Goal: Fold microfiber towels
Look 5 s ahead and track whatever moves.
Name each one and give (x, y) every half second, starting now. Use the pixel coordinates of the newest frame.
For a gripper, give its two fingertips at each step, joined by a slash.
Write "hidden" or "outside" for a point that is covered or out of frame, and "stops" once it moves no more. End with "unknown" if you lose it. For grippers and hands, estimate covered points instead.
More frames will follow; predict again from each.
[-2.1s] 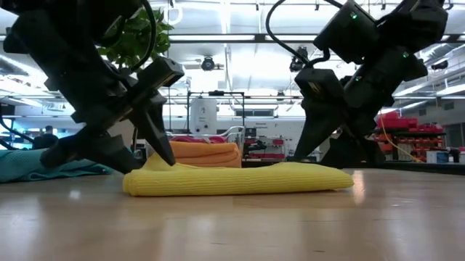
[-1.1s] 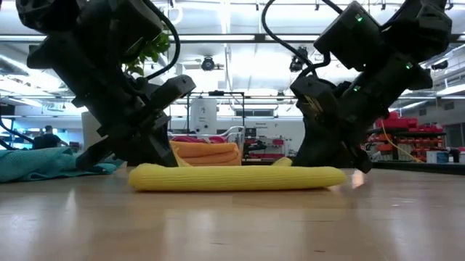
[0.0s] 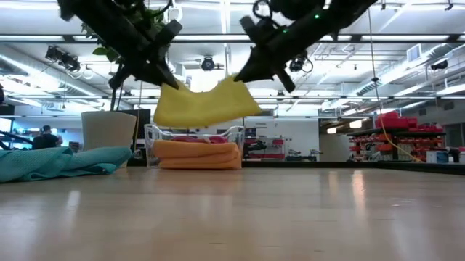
yellow microfiber towel: (206, 106) (191, 118) (194, 128) (198, 137) stops
teal microfiber towel: (55, 164) (55, 164) (55, 164) (55, 164) (55, 164) (55, 164) (55, 164) (126, 104) (241, 113) (260, 147) (262, 143)
robot's left gripper: (177, 91)/(177, 90) (172, 108)/(173, 108) (181, 121)/(181, 121) (174, 120)/(181, 118) (169, 117)/(176, 115) (68, 115)/(72, 113) (3, 162)/(8, 166) (124, 22)/(124, 21) outside (226, 83)/(226, 83) (226, 76)/(226, 75)
robot's right gripper: (238, 83)/(238, 83) (221, 106)/(221, 107) (227, 120)/(227, 120) (225, 119)/(232, 123) (240, 89)/(251, 97) (260, 38)/(269, 64) (291, 24)/(299, 61) outside/(322, 32) outside (301, 72)/(310, 92) (295, 91)/(298, 107)

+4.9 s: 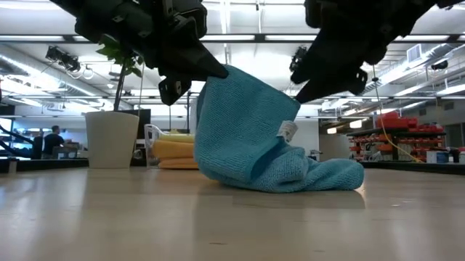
teal microfiber towel: (262, 143) (262, 143) (330, 134) (385, 127) (386, 127) (379, 126) (334, 128) (290, 137) (251, 179) (241, 188) (240, 188)
robot's left gripper: (226, 77)/(226, 76) (227, 77)/(227, 75) (207, 72)/(205, 50) (229, 43)/(222, 4) (310, 80)/(316, 38) (321, 74)/(322, 71) outside (186, 126)/(186, 125) (89, 186)/(74, 168) (64, 89)/(46, 23) (171, 92)/(155, 62)
robot's right gripper: (296, 82)/(300, 100) (291, 99)/(294, 110) (341, 13)/(341, 14) outside outside outside outside outside outside outside outside

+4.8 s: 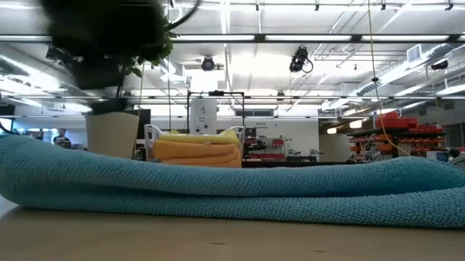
teal microfiber towel: (240, 188) (240, 189) (237, 189) (236, 190) (235, 190) (243, 172) (272, 113) (272, 63) (272, 20) (263, 79) (306, 127)
robot's left gripper: (73, 85)/(54, 37) (173, 156)/(151, 136) (162, 188)/(141, 171) (152, 187)/(143, 178) (149, 185)/(146, 182) (153, 184)/(152, 183) outside outside outside outside (169, 71)/(169, 70)

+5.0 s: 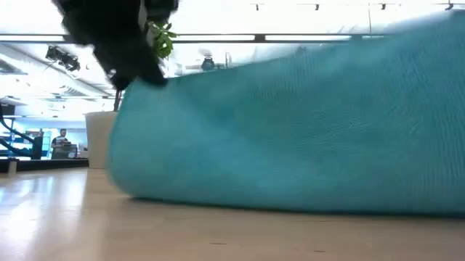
teal microfiber towel: (309, 130) (312, 150) (317, 157) (322, 164) (327, 171) (327, 179) stops
robot's left gripper: (163, 80)/(163, 80) (194, 90)/(194, 89) (219, 135)/(219, 135) (228, 141)/(229, 140) (235, 140)/(236, 140) (230, 131)/(238, 125) (187, 157)/(190, 151) (145, 128)/(144, 123) (153, 117)/(153, 111) stops
robot's right gripper: outside outside (406, 140)/(406, 140) (399, 147)/(399, 147) (402, 148)/(402, 148) (400, 149)/(403, 148) (309, 120)/(316, 131) (269, 158)/(275, 166) (270, 165)/(275, 173) (258, 151)/(263, 159) (267, 159)/(272, 167)

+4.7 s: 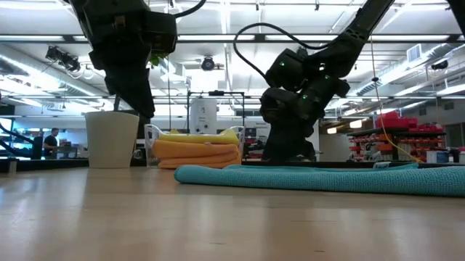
robot's left gripper: (151, 118)/(151, 113) (151, 118)/(151, 113) (150, 118)/(151, 113) (148, 119)/(149, 114) (154, 119)/(155, 114) (159, 119)/(160, 114) (158, 119)/(160, 114) (156, 120)/(158, 115) (160, 121)/(162, 116) stops
robot's right gripper: (265, 158)/(270, 166) (269, 161)/(274, 169) (274, 167)/(275, 169) (273, 150)/(275, 152) (267, 151)/(271, 157) (269, 163)/(274, 170) (271, 166)/(273, 168) (266, 152)/(268, 154) (261, 160)/(269, 168) (262, 162)/(269, 170) (269, 170)/(271, 171)

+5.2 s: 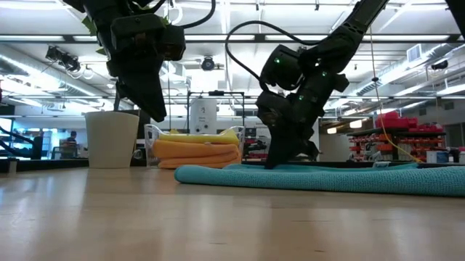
teal microfiber towel: (327, 179) (318, 173) (320, 175) (316, 174) (316, 174) (317, 174) stops
robot's left gripper: (161, 121)/(164, 117) (161, 121)/(164, 117) (161, 121)/(163, 117) (163, 121)/(165, 116) (223, 154)/(227, 153) (222, 181)/(222, 181) (219, 186)/(220, 186) stops
robot's right gripper: (269, 170)/(269, 170) (266, 148)/(266, 148) (276, 157)/(276, 157) (280, 158)/(280, 158) (285, 161)/(285, 161) (292, 163)/(292, 163) (296, 159)/(300, 159) (360, 145)/(370, 148) (411, 162)/(423, 165) (408, 164)/(413, 166) (405, 154)/(405, 154)

